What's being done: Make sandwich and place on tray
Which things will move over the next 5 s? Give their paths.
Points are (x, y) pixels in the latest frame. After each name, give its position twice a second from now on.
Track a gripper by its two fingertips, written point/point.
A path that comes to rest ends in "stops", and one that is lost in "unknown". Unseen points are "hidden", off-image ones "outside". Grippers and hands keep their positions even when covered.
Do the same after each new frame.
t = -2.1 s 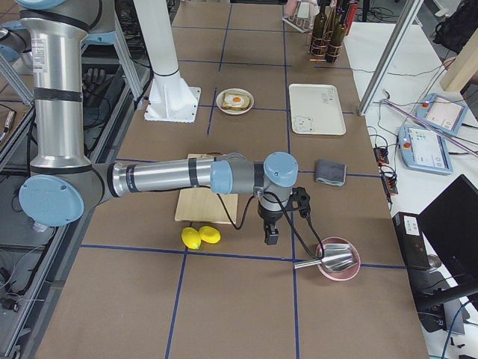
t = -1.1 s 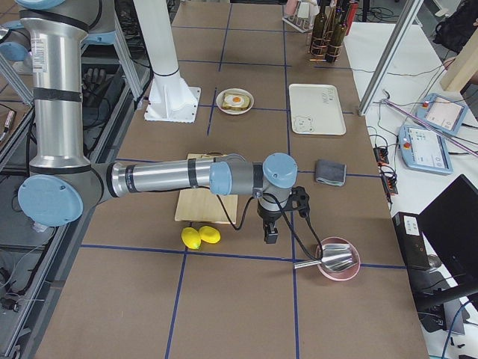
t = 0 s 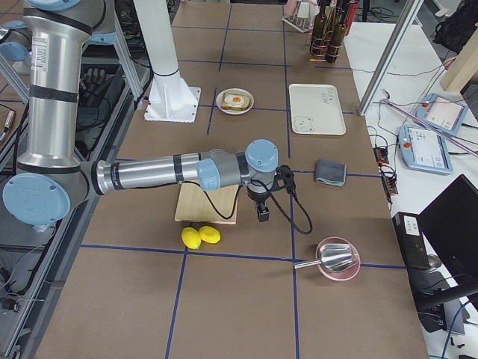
plain bread slice: hidden (217, 170) (217, 170) (217, 170) (217, 170) (217, 170) (217, 170) (217, 170) (219, 158) (228, 125) (233, 105)
robot's right gripper: (254, 194)/(260, 217) (248, 173)/(251, 194) (241, 162)/(240, 181) (229, 160)/(228, 177) (222, 162)/(220, 177) (218, 168)/(216, 181) (216, 174)/(215, 180) (215, 176)/(215, 178) (216, 165)/(216, 167) (226, 131)/(226, 132) (233, 103)/(233, 104)

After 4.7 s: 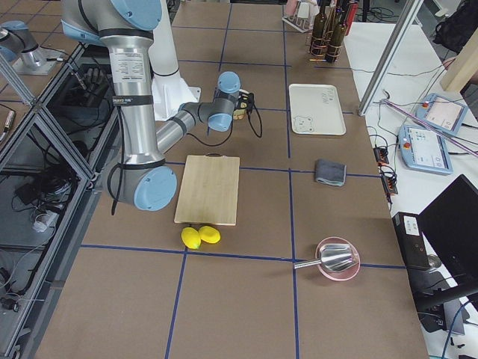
plain bread slice: (232, 111) (235, 100) (236, 96) stops
robot's left gripper: outside outside outside outside outside outside (277, 4)/(272, 7) (268, 27)/(265, 28) (261, 52)/(259, 54) (256, 68)/(255, 73) (249, 78)/(248, 84)
robot's right gripper: (229, 116)/(229, 117) (235, 99)/(235, 100) (236, 98)/(236, 99) (236, 101)/(236, 102) (237, 97)/(236, 106) (238, 90)/(237, 106) (245, 102)/(243, 119) (255, 123)/(252, 140) (256, 141)/(254, 159) (253, 153)/(252, 172) (253, 156)/(252, 174)

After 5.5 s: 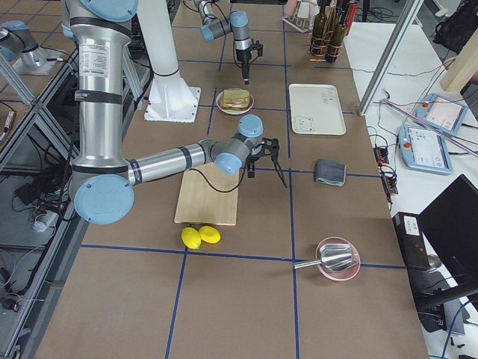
plain bread slice: (236, 96) (236, 96) (236, 96) (236, 96) (236, 96) (233, 96) (230, 96) (236, 92) (248, 86) (269, 87) (287, 90)
white round plate: (235, 101) (235, 101) (235, 101) (235, 101) (234, 101) (232, 101) (230, 101) (235, 98) (246, 92) (267, 94) (285, 97)
bread slice with fried egg: (235, 101) (235, 101) (235, 101) (235, 101) (235, 101) (232, 101) (230, 102) (236, 99) (247, 92) (268, 94) (286, 97)
robot's left gripper: (247, 78)/(247, 84) (243, 80)/(242, 85) (238, 84)/(237, 89) (236, 86)/(235, 91) (235, 88)/(234, 92) (233, 90)/(233, 92) (230, 90)/(230, 90) (231, 87)/(231, 88) (244, 82)/(244, 82) (266, 81)/(266, 81) (284, 85)/(284, 86)

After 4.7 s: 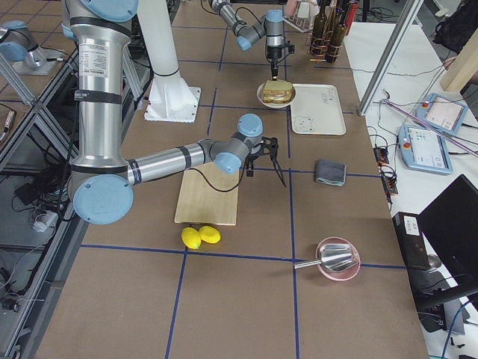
plain bread slice: (278, 87) (293, 92) (303, 96) (311, 99) (314, 100) stops
white round plate: (276, 94) (291, 99) (301, 102) (310, 105) (313, 106) stops
bread slice with fried egg: (277, 94) (292, 99) (303, 103) (310, 105) (314, 107) stops
robot's left gripper: (274, 83)/(274, 83) (289, 87)/(289, 88) (298, 91)/(299, 92) (304, 94)/(304, 94) (307, 95)/(307, 95) (307, 95)/(308, 96) (302, 82)/(305, 85) (289, 55)/(288, 58) (272, 28)/(268, 32) (269, 2)/(264, 8) outside
robot's right gripper: (251, 155)/(250, 173) (250, 154)/(249, 173) (250, 154)/(249, 173) (250, 154)/(249, 173) (250, 153)/(249, 172) (250, 152)/(249, 170) (257, 152)/(255, 172) (266, 163)/(264, 184) (268, 192)/(270, 215) (251, 223)/(255, 248) (243, 228)/(246, 254)

